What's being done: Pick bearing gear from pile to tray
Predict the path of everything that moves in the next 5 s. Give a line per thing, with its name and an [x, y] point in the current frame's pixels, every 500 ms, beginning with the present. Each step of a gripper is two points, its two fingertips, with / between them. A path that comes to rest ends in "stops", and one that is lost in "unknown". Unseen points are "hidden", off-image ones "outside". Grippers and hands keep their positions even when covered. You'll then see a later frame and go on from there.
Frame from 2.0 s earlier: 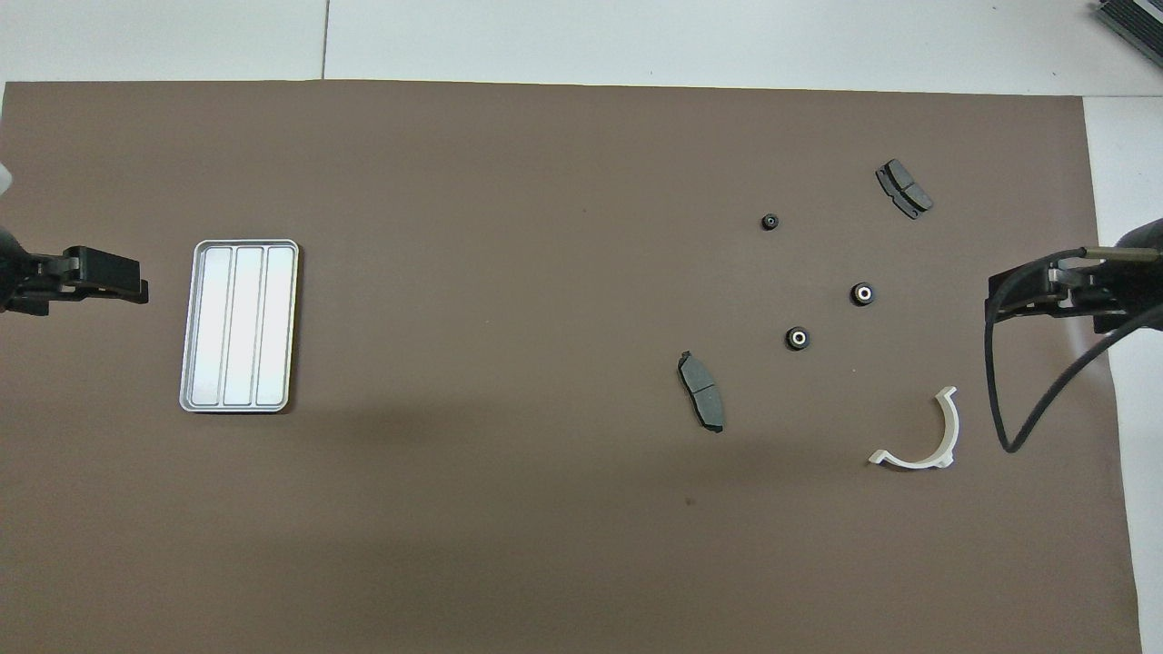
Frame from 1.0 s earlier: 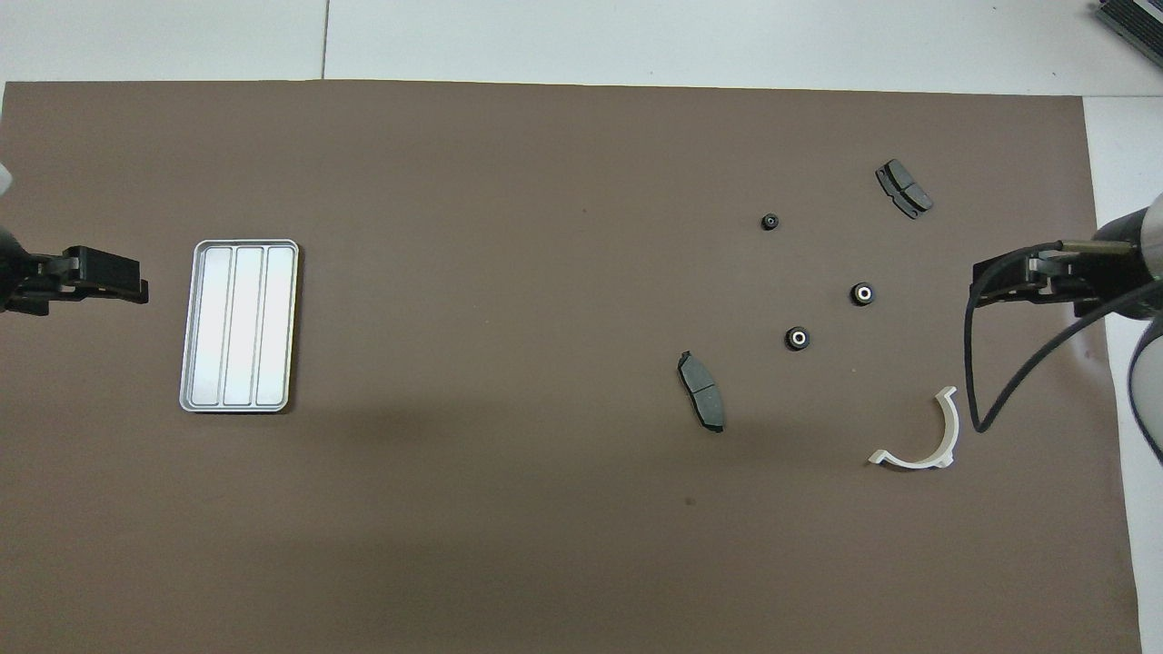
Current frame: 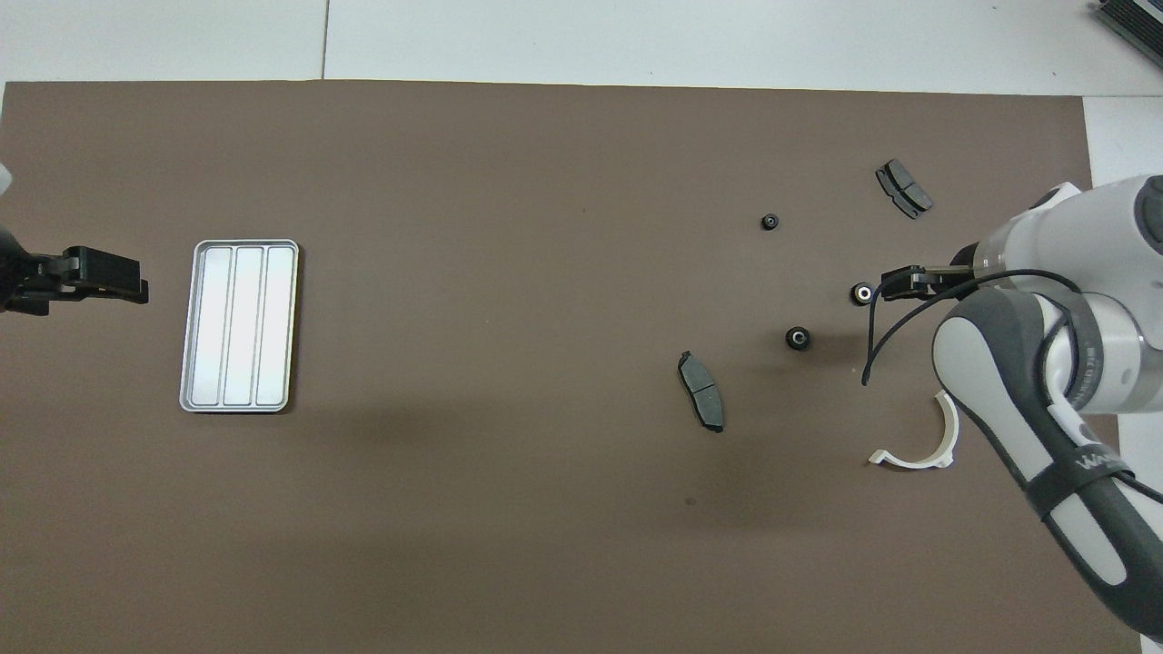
black bearing gear with silver hub: [861, 292] [861, 292] [861, 292] hidden hidden hidden hidden hidden hidden hidden [543, 362]
robot's left gripper: [134, 289]/[39, 301] [134, 289]/[39, 301] [134, 289]/[39, 301] [140, 289]/[44, 300] [149, 292]/[54, 296] [145, 294]/[50, 294] [136, 294]/[41, 294] [130, 294]/[35, 295] [133, 292]/[38, 293] [156, 305]/[65, 305] [284, 298]/[202, 298]
robot's right gripper: [963, 299]/[892, 296] [927, 290]/[862, 289] [905, 293]/[847, 293] [883, 294]/[844, 295] [875, 293]/[852, 294] [806, 279]/[782, 277] [683, 302]/[659, 298] [586, 324]/[563, 319] [559, 364]/[534, 359] [606, 335]/[545, 319] [729, 318]/[663, 306]

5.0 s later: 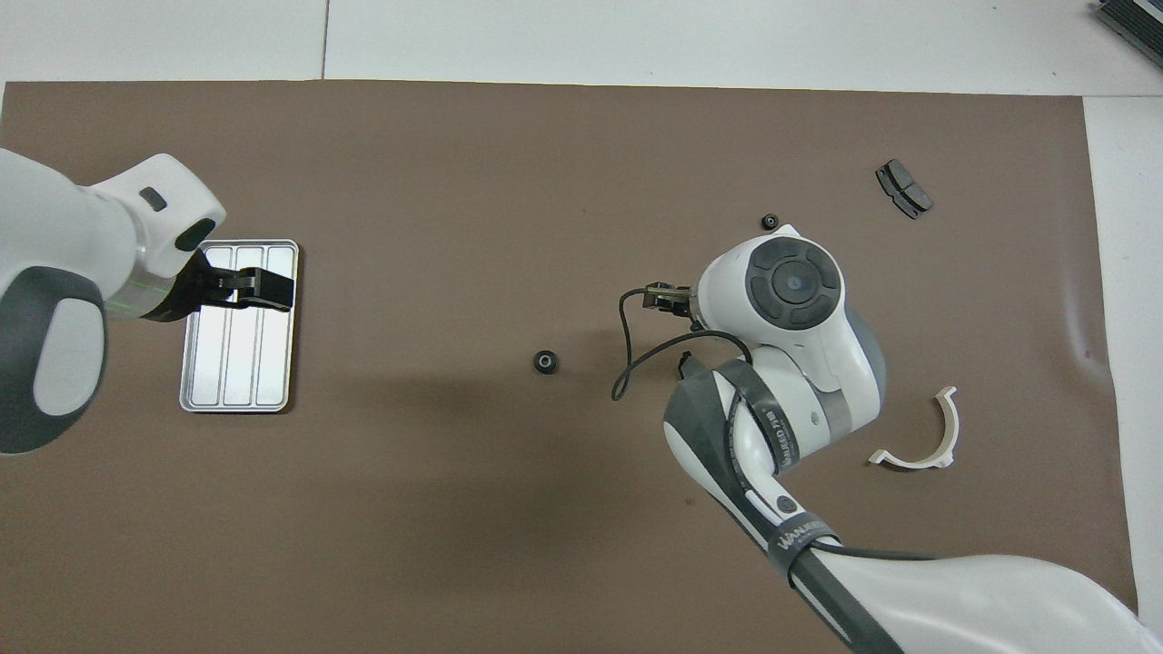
robot's left gripper: [276, 298]/[193, 298] [408, 291]/[333, 299] [518, 309]/[452, 313] [569, 342]/[504, 342] [573, 355]/[510, 354] [570, 358]/[510, 357] [559, 358]/[518, 357] [553, 356]/[527, 356] [549, 356]/[525, 356] [471, 313]/[447, 316] [330, 300]/[305, 300]
robot's right gripper: [723, 317]/[657, 305] [819, 325]/[753, 321] [826, 342]/[771, 341] [833, 343]/[783, 340] [827, 340]/[782, 338] [815, 336]/[792, 335] [813, 318]/[790, 317] [806, 305]/[782, 304] [730, 309]/[707, 305] [673, 319]/[649, 314] [573, 341]/[551, 336]

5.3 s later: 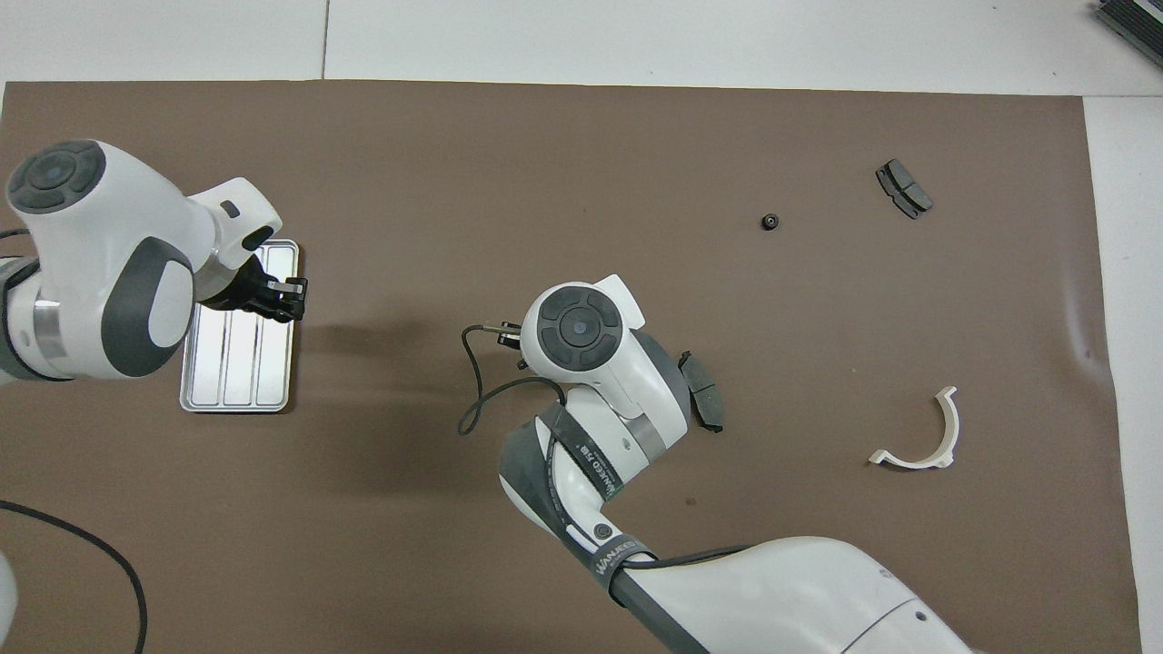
robot's left gripper: [274, 312]/[248, 311] [262, 333]/[238, 331] [272, 332]/[219, 328] [371, 323]/[316, 325] [503, 320]/[451, 332] [571, 316]/[521, 328] [584, 346]/[535, 356] [572, 353]/[526, 364] [557, 361]/[524, 368] [554, 364]/[531, 369] [474, 320]/[450, 325]
robot's right gripper: [561, 358]/[538, 353] [584, 351]/[528, 336] [709, 265]/[647, 245] [779, 253]/[720, 229] [810, 242]/[756, 224] [799, 235]/[759, 222] [788, 229]/[755, 219] [778, 229]/[762, 224] [764, 222]/[749, 217] [762, 220]/[745, 215] [676, 256]/[659, 251]

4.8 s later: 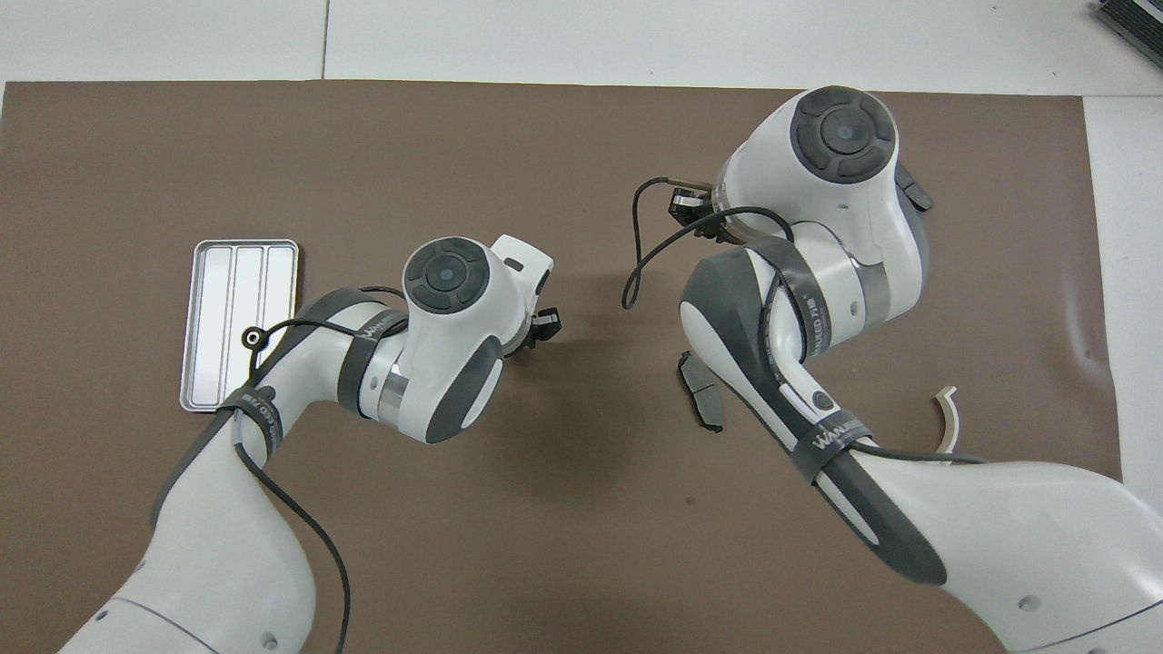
robot's left gripper: [531, 340]/[508, 347] [373, 326]/[346, 328] [253, 363]/[225, 361] [212, 338]/[184, 339] [195, 334]/[170, 334] [227, 351]/[189, 350] [264, 333]/[206, 332] [400, 324]/[347, 334] [518, 329]/[468, 340] [560, 325]/[514, 335] [571, 338]/[528, 346]
robot's right gripper: [729, 232]/[712, 228] [620, 296]/[603, 292] [570, 352]/[554, 348] [591, 357]/[540, 345] [686, 277]/[620, 256] [842, 231]/[764, 211] [950, 235]/[856, 221] [1055, 279]/[951, 267] [1112, 310]/[1006, 297] [1122, 326]/[1015, 315] [1118, 331]/[1012, 323]

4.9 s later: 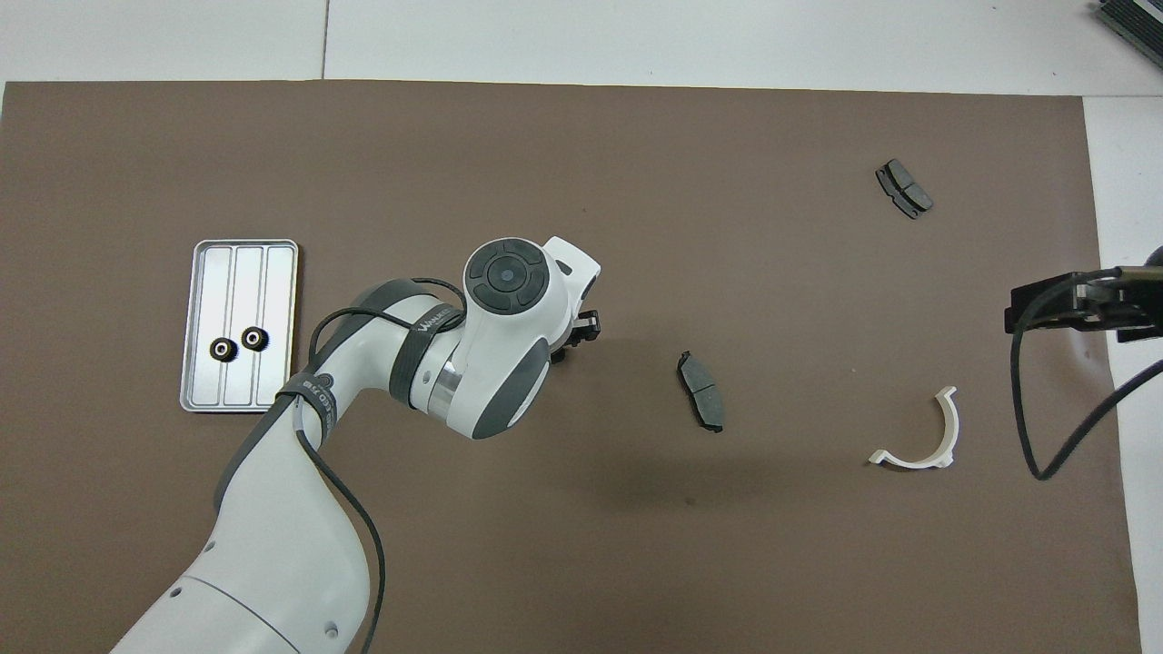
robot's left gripper: [569, 335]/[525, 343] [577, 349]/[539, 356] [572, 349]/[541, 355] [565, 350]/[547, 353] [555, 346]/[539, 349] [477, 311]/[461, 315] [352, 303]/[334, 305] [273, 310]/[256, 309] [270, 331]/[253, 329] [253, 319]/[236, 317] [238, 294]/[222, 292]

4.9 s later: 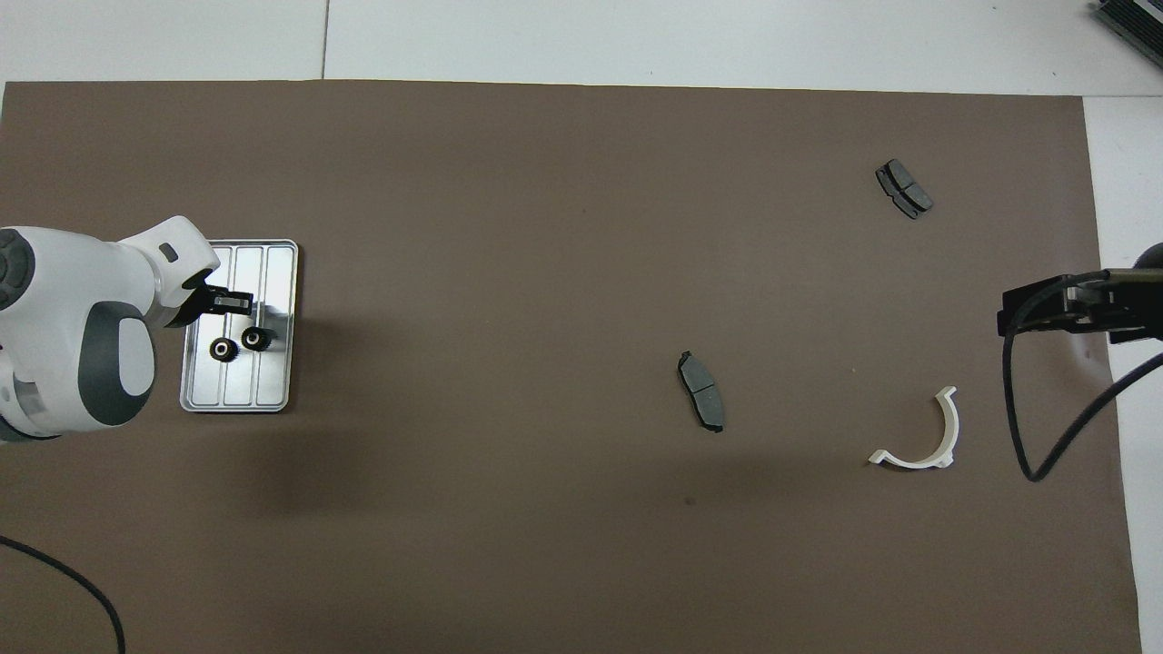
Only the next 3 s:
robot's left gripper: [241, 298]/[225, 296] [237, 283]/[219, 281] [225, 267]/[175, 259] [163, 264]/[87, 253] [121, 279]/[35, 270] [107, 287]/[14, 273] [101, 296]/[5, 280]
robot's right gripper: [1112, 331]/[1006, 325] [1112, 331]/[1006, 325] [1112, 331]/[1006, 325] [1112, 331]/[1006, 325] [1107, 323]/[1001, 316] [1082, 309]/[979, 305] [1076, 308]/[973, 303]

